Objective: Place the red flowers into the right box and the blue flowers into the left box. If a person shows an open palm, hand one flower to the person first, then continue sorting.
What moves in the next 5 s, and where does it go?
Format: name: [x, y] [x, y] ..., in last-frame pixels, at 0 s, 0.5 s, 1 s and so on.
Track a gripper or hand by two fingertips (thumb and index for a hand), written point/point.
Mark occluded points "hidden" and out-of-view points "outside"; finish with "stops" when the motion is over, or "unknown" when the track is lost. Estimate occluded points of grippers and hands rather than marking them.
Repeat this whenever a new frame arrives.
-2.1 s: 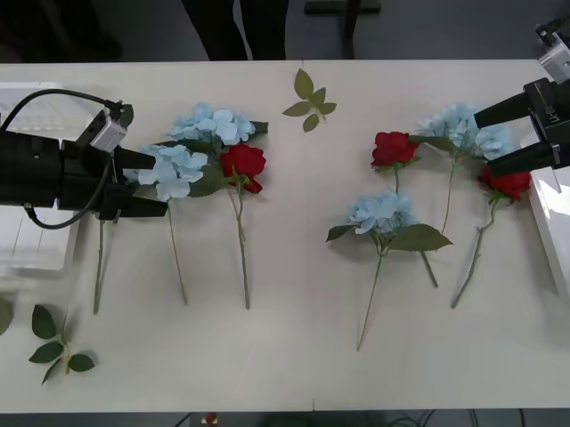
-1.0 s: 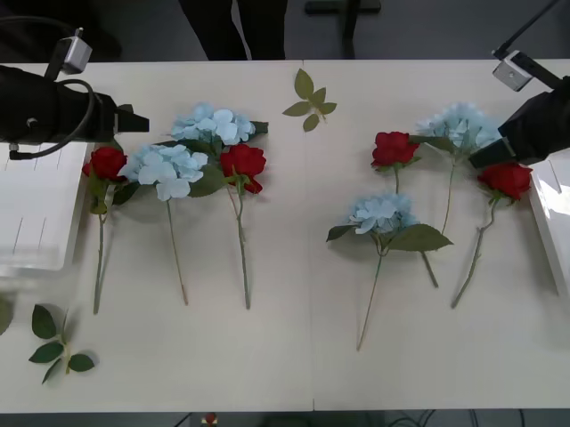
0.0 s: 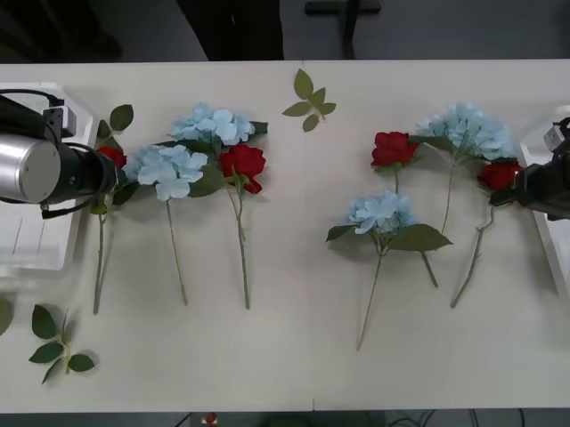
red rose: [493, 219] [493, 219] [493, 219] [493, 219] [493, 219] [491, 219] [489, 219] [489, 219] [490, 219] [492, 215] [513, 168]
human hand: outside outside outside outside [300, 104]/[365, 133] [364, 131]/[351, 157] [367, 110]/[340, 158] [367, 112]/[338, 160] [367, 114]/[338, 162] [363, 118]/[333, 164] [361, 120]/[331, 165]
robot's left gripper: [120, 176]/[68, 185] [125, 187]/[75, 191] [120, 201]/[72, 205] [122, 211]/[74, 213] [126, 187]/[77, 188] [125, 184]/[76, 186] [138, 189]/[89, 187] stops
robot's right gripper: [497, 201]/[547, 214] [479, 211]/[523, 232] [466, 223]/[509, 244] [463, 230]/[504, 251] [482, 241]/[486, 242] [481, 242]/[482, 242] [466, 234]/[496, 248] [466, 233]/[503, 250] [468, 237]/[494, 248] [480, 242]/[481, 242] [499, 195]/[500, 195]

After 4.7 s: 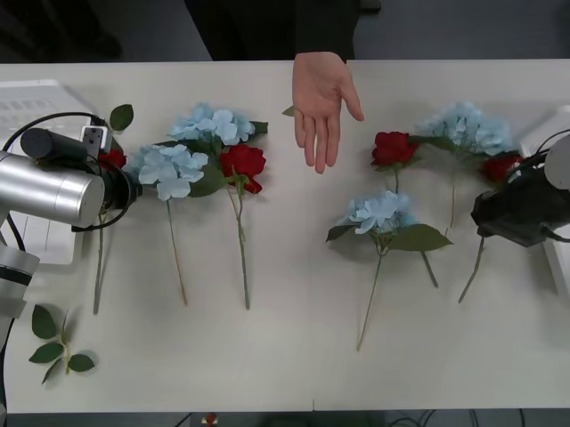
red rose: [493, 213] [527, 138] [475, 67] [408, 20] [374, 11] [374, 11] [368, 11] hidden hidden hidden hidden
human hand: [362, 119]/[330, 165] [361, 120]/[332, 165] [356, 128]/[337, 155] [353, 107]/[354, 120] [361, 55]/[349, 77] [362, 57]/[350, 78] [356, 54]/[348, 73] outside outside outside outside
robot's left gripper: [138, 189]/[89, 187] [133, 187]/[84, 185] [133, 186]/[84, 185] [133, 186]/[84, 185] [133, 186]/[84, 185] [133, 186]/[84, 185] [133, 186]/[84, 185] [133, 186]/[84, 185] [133, 186]/[84, 185] [133, 186]/[84, 185] [131, 201]/[82, 199]
robot's right gripper: [482, 231]/[483, 231] [517, 170]/[517, 170] [500, 30]/[500, 30] outside outside outside outside outside [481, 58]/[520, 33] [505, 142]/[553, 145] [489, 164]/[536, 167]

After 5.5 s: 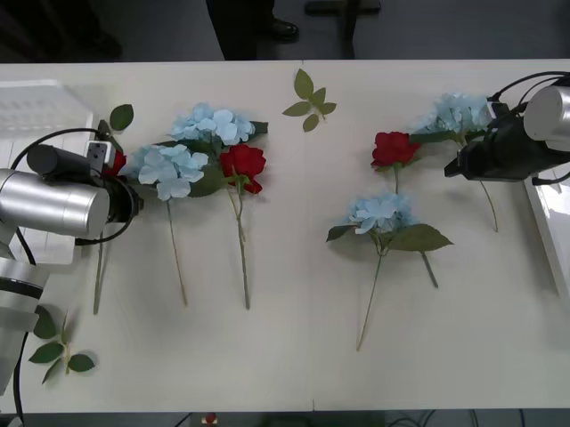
red rose: [103, 214] [103, 214] [108, 217] [99, 191] [76, 139] [143, 89] [210, 69] [271, 56] [306, 58] [325, 67] [325, 67]
blue hydrangea: [465, 149] [465, 149] [462, 149] [468, 129] [484, 82] [500, 64] [483, 92] [458, 129] [453, 136] stops
robot's left gripper: [139, 203]/[91, 200] [139, 206]/[92, 204] [121, 207]/[110, 206] [109, 184]/[108, 184] [65, 129]/[64, 129] [147, 67]/[147, 67] [235, 52]/[234, 52] [286, 17]/[286, 17] [306, 18]/[306, 19] [334, 26]/[333, 26] [334, 26]/[333, 26]
robot's right gripper: [449, 171]/[493, 173] [442, 178]/[485, 182] [457, 179]/[471, 180] [464, 171]/[464, 171] [490, 112]/[490, 112] [498, 114]/[498, 114] [494, 130]/[516, 124] [484, 121]/[513, 105] [442, 106]/[458, 77] [366, 113]/[379, 81] [363, 129]/[372, 110]

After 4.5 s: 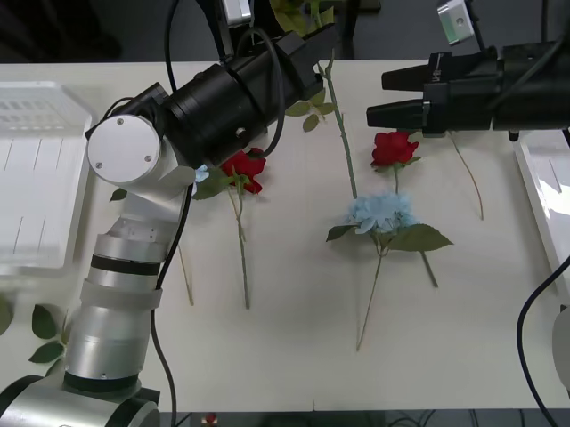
robot's left gripper: [334, 26]/[333, 26] [334, 26]/[333, 26] [334, 26]/[333, 26] [334, 26]/[333, 26] [334, 26]/[333, 26] [334, 26]/[333, 26] [334, 26]/[333, 26] [334, 25]/[333, 25] [334, 23]/[333, 24] [347, 21]/[324, 28] [249, 126]/[227, 117]
robot's right gripper: [367, 111]/[380, 80] [365, 129]/[374, 109] [347, 129]/[349, 126] [347, 125]/[348, 124] [352, 126]/[352, 126] [363, 121]/[366, 115] [347, 128]/[357, 113] [333, 133]/[338, 125] [335, 129]/[335, 129] [335, 128]/[335, 128] [368, 107]/[368, 107]

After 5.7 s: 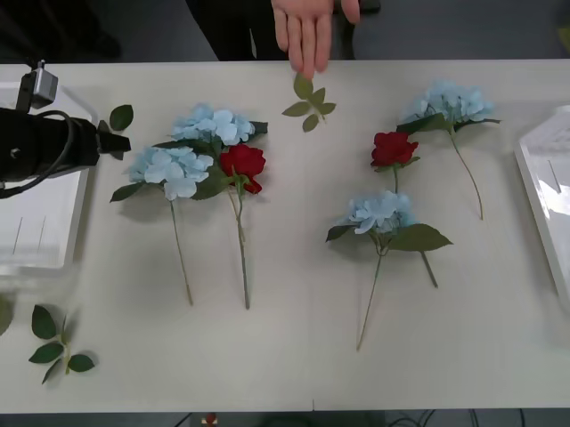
human hand: [354, 21]/[321, 70] [351, 101]/[317, 149] [353, 107]/[320, 153] [347, 109]/[324, 154] [325, 109]/[325, 153] [379, 66]/[379, 107] [434, 23]/[434, 61] [428, 28]/[428, 64] [394, 19]/[392, 58] outside outside
robot's left gripper: [125, 145]/[85, 157] [152, 137]/[109, 153] stops
robot's right gripper: outside outside outside outside outside outside outside outside outside outside [484, 78]/[522, 57]

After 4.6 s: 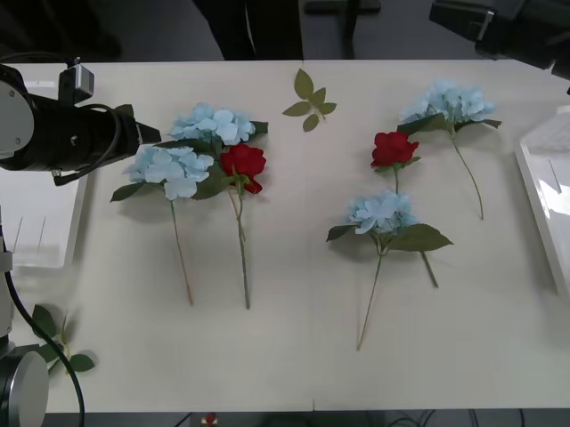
blue hydrangea: [453, 136] [453, 136] [453, 136] [453, 136] [453, 136] [450, 137] [444, 138] [469, 59] [412, 34] [375, 42] [337, 50]
blue hydrangea: [173, 207] [173, 207] [173, 207] [173, 207] [169, 207] [125, 175] [57, 123] [3, 107] [9, 160] [12, 169] [16, 177]
robot's left gripper: [155, 137]/[112, 153] [155, 136]/[112, 153] [182, 184]/[137, 193] [198, 200]/[153, 204] [184, 203]/[156, 205] [154, 200]/[154, 200] [51, 125]/[50, 126] outside outside [10, 175]/outside [23, 111]/outside
robot's right gripper: outside [488, 93]/[527, 79] [493, 132]/[538, 126] [456, 149]/[499, 142] [433, 167]/[474, 158] [431, 169]/[456, 163] [446, 166]/[446, 166] [470, 90]/[470, 90] [400, 10]/[401, 10] [348, 13]/[348, 14] [305, 21]/[305, 21]

